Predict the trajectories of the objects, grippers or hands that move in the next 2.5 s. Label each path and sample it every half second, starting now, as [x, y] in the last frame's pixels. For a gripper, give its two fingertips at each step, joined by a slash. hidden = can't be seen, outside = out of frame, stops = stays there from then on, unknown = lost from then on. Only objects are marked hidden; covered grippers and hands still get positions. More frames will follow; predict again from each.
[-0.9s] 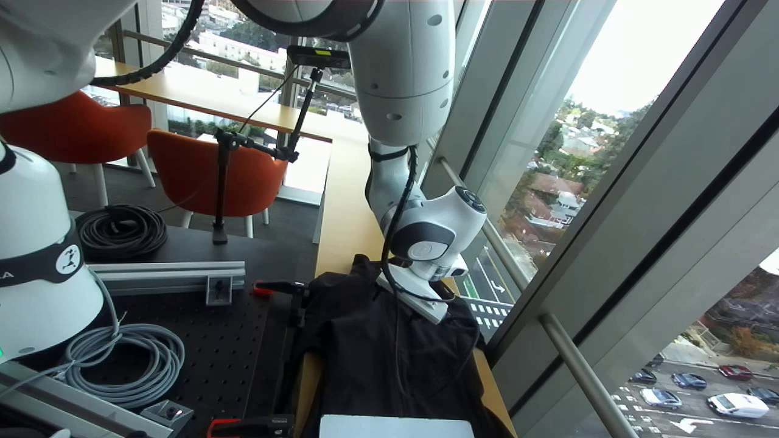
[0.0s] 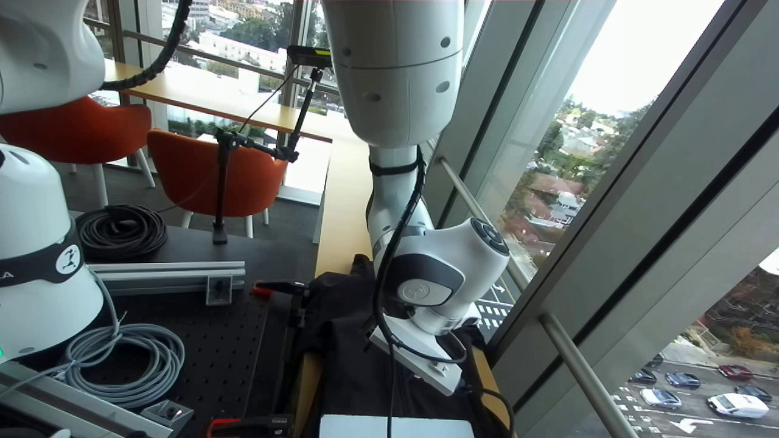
gripper: [405, 378]/[368, 352] [425, 413]/[381, 388] outside outside outside outside

